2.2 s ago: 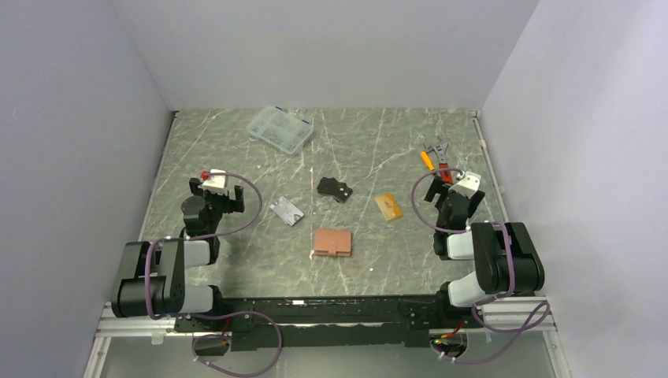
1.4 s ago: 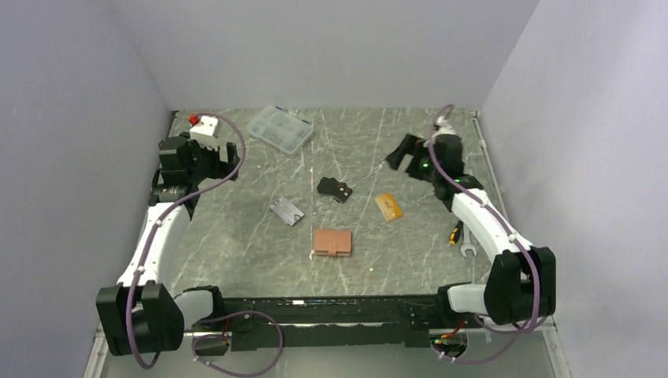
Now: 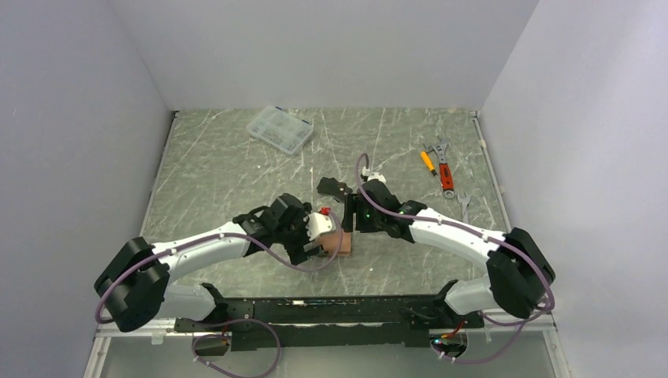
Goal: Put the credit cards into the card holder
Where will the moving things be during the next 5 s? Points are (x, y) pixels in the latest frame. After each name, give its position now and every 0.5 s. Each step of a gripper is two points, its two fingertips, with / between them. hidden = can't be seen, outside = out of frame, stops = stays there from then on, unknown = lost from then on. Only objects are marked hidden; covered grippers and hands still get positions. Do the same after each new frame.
brown leather card holder: (333, 243) (333, 242) (333, 240) hidden (332, 223) (334, 236) (332, 236) (336, 226) (333, 202) (326, 175) (314, 174)
robot's left gripper: (304, 227)/(312, 255) (317, 228)/(317, 258) (329, 230)/(326, 249) (326, 224)/(326, 224) (324, 225)/(324, 225) (324, 234)/(324, 234) (322, 232)/(322, 232) (320, 215)/(321, 218) (304, 194)/(312, 204) (304, 190)/(304, 192) (305, 181)/(302, 185)
robot's right gripper: (343, 224)/(364, 224) (339, 220)/(353, 221) (339, 231)/(350, 231) (343, 228)/(360, 229) (354, 218)/(370, 209) (341, 214)/(350, 197) (337, 235)/(342, 218) (336, 218)/(336, 217) (346, 202)/(347, 201) (339, 171)/(339, 171) (328, 170)/(328, 170)

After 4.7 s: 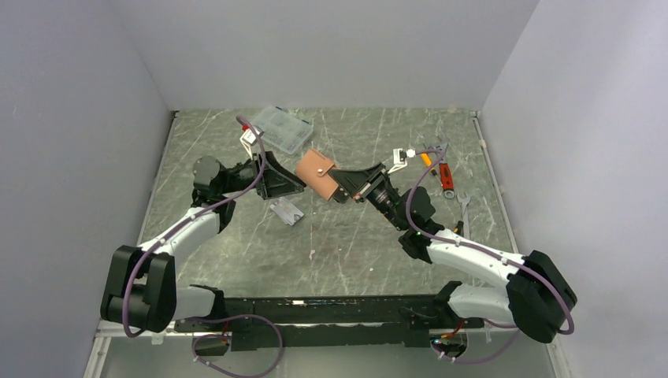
brown leather card holder: (317, 173) (311, 174) (308, 174) (309, 180) (309, 188) (311, 188) (310, 188) (311, 189) (314, 198) (326, 210) (333, 254)
robot's left gripper: (305, 184)/(303, 189) (303, 172)/(301, 175) (299, 167)/(299, 167) (300, 175)/(300, 175) (304, 186)/(304, 186) (305, 185)/(305, 185) (305, 186)/(305, 186) (304, 182)/(304, 182) (310, 195)/(310, 195) (322, 203)/(322, 203) (332, 245)/(334, 245)
robot's right gripper: (330, 170)/(331, 171) (322, 173)/(322, 173) (318, 171)/(319, 171) (327, 176)/(354, 160) (325, 199)/(338, 177) (323, 199)/(333, 179) (316, 197)/(323, 181) (314, 187)/(315, 187) (321, 173)/(321, 172) (358, 188)/(375, 182) (374, 212)/(398, 210)

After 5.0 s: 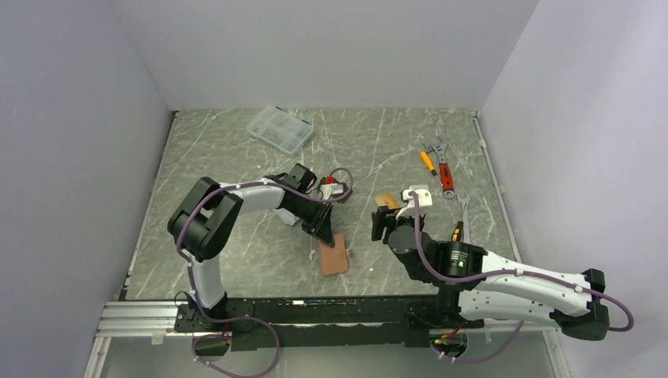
robot's left gripper: (332, 245)/(334, 245) (317, 211)/(326, 221) (266, 183)/(277, 192) (261, 188)/(274, 202) (263, 183)/(276, 200) (270, 186)/(281, 205) (275, 187)/(285, 206) (279, 188)/(288, 208) (283, 203)/(292, 222) (272, 182)/(284, 200) (269, 188)/(282, 205)
robot's right gripper: (375, 212)/(398, 210) (370, 203)/(394, 205) (309, 193)/(334, 191) (296, 207)/(313, 208) (294, 207)/(307, 210) (295, 210)/(304, 214) (295, 213)/(303, 218) (295, 213)/(301, 219) (298, 218)/(300, 219) (305, 222)/(305, 223) (307, 224)/(307, 224)

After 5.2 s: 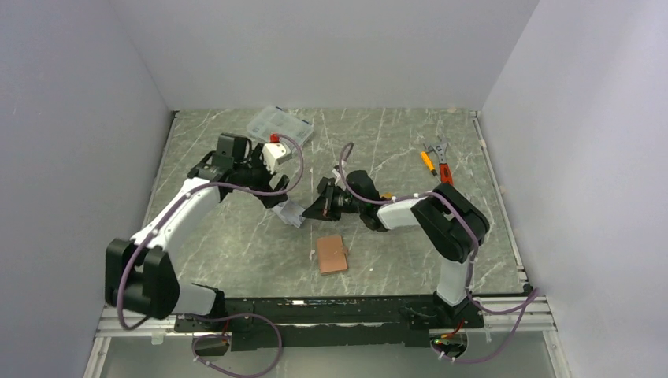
silver credit card: (291, 214) (296, 218) (300, 223) (298, 219) (305, 210) (311, 191) (309, 178) (305, 174) (305, 175) (309, 183) (307, 184)
robot's left gripper: (273, 177)/(288, 198) (279, 183)/(285, 209) (293, 201)/(293, 228) (297, 211)/(296, 223) (302, 217)/(302, 217) (308, 186)/(308, 186) (309, 180)/(309, 180) (306, 180)/(306, 181) (302, 183)/(301, 186) stops
robot's right gripper: (303, 215)/(304, 215) (311, 215)/(311, 215) (309, 224)/(309, 224) (307, 213)/(307, 213) (308, 209)/(313, 203) (324, 197)/(340, 183) (316, 172)/(324, 167) (311, 167)/(311, 167) (315, 166)/(315, 166) (315, 175)/(316, 175) (311, 174)/(312, 174)

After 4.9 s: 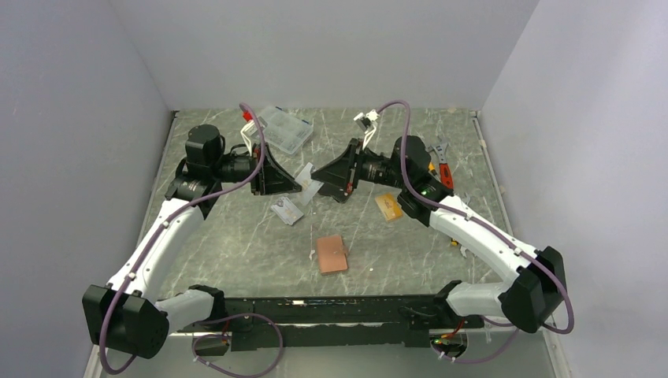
silver credit card: (308, 184) (306, 183) (304, 182) (303, 181) (300, 181) (304, 186) (306, 190) (315, 208) (335, 241) (346, 248) (358, 256)
robot's left gripper: (301, 187)/(301, 188) (301, 189)/(301, 189) (299, 186)/(299, 186) (299, 186)/(298, 190) (299, 190)/(298, 192) (297, 188)/(297, 190) (294, 187)/(293, 188) (292, 178)/(292, 182) (295, 242)/(296, 251) (292, 252)/(291, 261) (308, 271)/(303, 281)
robot's right gripper: (312, 174)/(312, 174) (305, 176)/(309, 171) (307, 179)/(308, 177) (299, 176)/(299, 176) (296, 177)/(296, 177) (304, 181)/(304, 181) (305, 184)/(305, 184) (315, 208)/(316, 208) (333, 240)/(333, 240) (344, 246)/(345, 246) (359, 252)/(359, 252)

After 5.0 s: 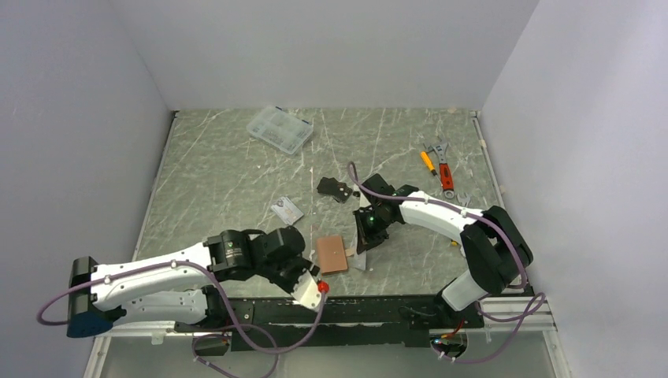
brown leather card holder: (332, 254) (332, 254) (332, 253) (330, 252) (329, 247) (328, 243) (329, 244) (329, 245) (330, 246) (330, 238) hidden
robot's left gripper: (309, 271)/(303, 281) (331, 279)/(324, 288) (347, 275)/(340, 283) (346, 270)/(340, 277) (341, 258)/(337, 264) (336, 250)/(333, 257) (312, 251)/(310, 257) (341, 251)/(337, 266) (352, 264)/(346, 278) (342, 252)/(339, 259) (336, 243)/(334, 249)

